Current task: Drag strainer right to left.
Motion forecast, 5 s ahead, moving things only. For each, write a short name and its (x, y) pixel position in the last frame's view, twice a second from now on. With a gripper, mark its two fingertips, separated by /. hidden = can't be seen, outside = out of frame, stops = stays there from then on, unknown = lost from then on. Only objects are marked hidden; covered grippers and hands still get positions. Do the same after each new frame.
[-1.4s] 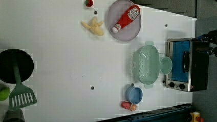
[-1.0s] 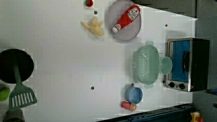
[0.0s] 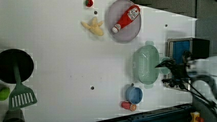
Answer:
green oval strainer: (146, 65) (146, 65) (145, 65) (143, 65) (136, 66) (122, 69) (113, 69) (105, 67) (98, 66) (89, 67) (84, 69)
black robot gripper: (155, 67)/(162, 81) (146, 56)/(149, 70) (139, 58)/(141, 72) (137, 57)/(138, 71) (130, 58)/(131, 73) (113, 61)/(114, 76) (101, 60)/(103, 75) (92, 58)/(94, 74) (84, 57)/(86, 74) (74, 58)/(76, 75) (68, 59)/(71, 77)

